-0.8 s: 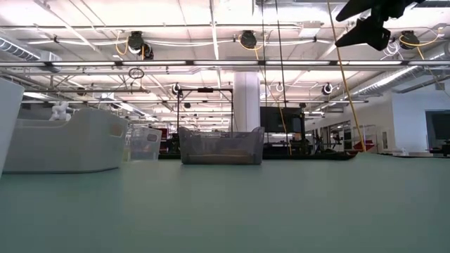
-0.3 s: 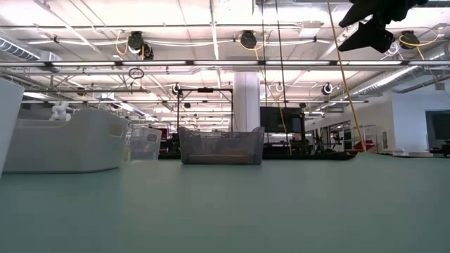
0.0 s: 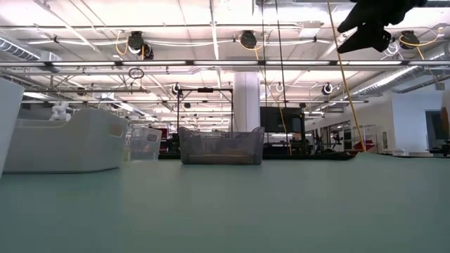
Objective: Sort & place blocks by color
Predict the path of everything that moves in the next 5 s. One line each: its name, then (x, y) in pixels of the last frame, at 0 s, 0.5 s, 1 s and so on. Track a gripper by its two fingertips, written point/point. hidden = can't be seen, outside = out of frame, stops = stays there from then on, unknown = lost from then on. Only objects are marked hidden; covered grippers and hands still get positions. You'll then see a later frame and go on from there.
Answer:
robot's left gripper: outside outside (167, 18)/outside (172, 23)/(167, 6) (170, 43)/(162, 28) (141, 67)/(129, 53) (124, 81)/(111, 71) (129, 87)/(120, 78) (128, 85)/(120, 76) (119, 46)/(110, 35) (119, 45)/(111, 34)
robot's right gripper: (339, 29)/(340, 48) (330, 37)/(329, 57) (329, 32)/(322, 59) (336, 44)/(328, 70) stops

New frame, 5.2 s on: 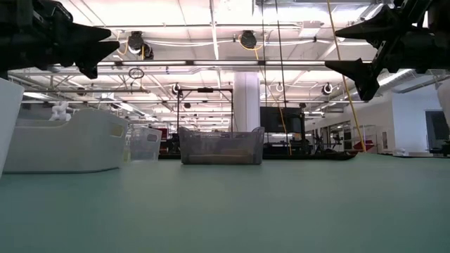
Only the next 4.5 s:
robot's right gripper: (336, 45)/(328, 72) (336, 46)/(328, 70) (336, 37)/(330, 40) (333, 30)/(332, 38) stops

